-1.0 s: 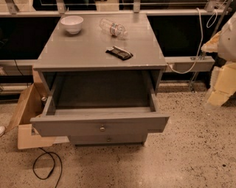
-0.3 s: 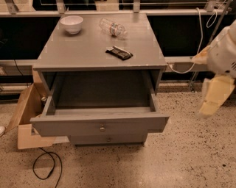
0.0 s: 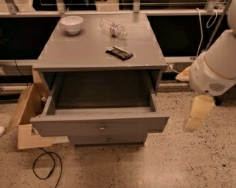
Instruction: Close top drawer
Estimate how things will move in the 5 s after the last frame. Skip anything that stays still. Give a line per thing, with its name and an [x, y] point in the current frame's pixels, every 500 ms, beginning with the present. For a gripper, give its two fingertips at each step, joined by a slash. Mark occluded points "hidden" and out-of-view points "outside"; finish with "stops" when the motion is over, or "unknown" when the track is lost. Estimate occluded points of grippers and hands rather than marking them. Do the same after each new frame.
gray top drawer: [101, 105] [101, 105] [101, 105] [101, 105] [101, 105] [101, 105] [101, 105] [101, 102] [101, 100] [101, 99] [102, 95]
robot gripper: [176, 78]/[187, 130] [168, 90]/[180, 140] [162, 104]/[173, 148] [157, 118]/[168, 154] [153, 133]/[163, 161] [145, 134]/[151, 150] [137, 136]/[139, 138] [133, 131]/[135, 134] [129, 127]/[131, 129] [128, 125]/[130, 127] [126, 120]/[128, 122]

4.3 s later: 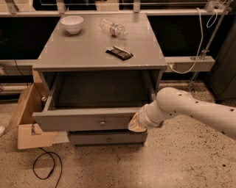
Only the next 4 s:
gray top drawer: [101, 100] [102, 97] [102, 93] [102, 90] [103, 88] [102, 85] [102, 83] [102, 82] [103, 80]
robot gripper: [129, 127]/[131, 129] [126, 122]/[128, 124] [124, 116]/[126, 119] [122, 113]/[124, 115] [120, 109]/[122, 111] [119, 105]/[121, 107] [118, 103]/[120, 105] [117, 102]/[119, 104] [115, 100]/[117, 102]

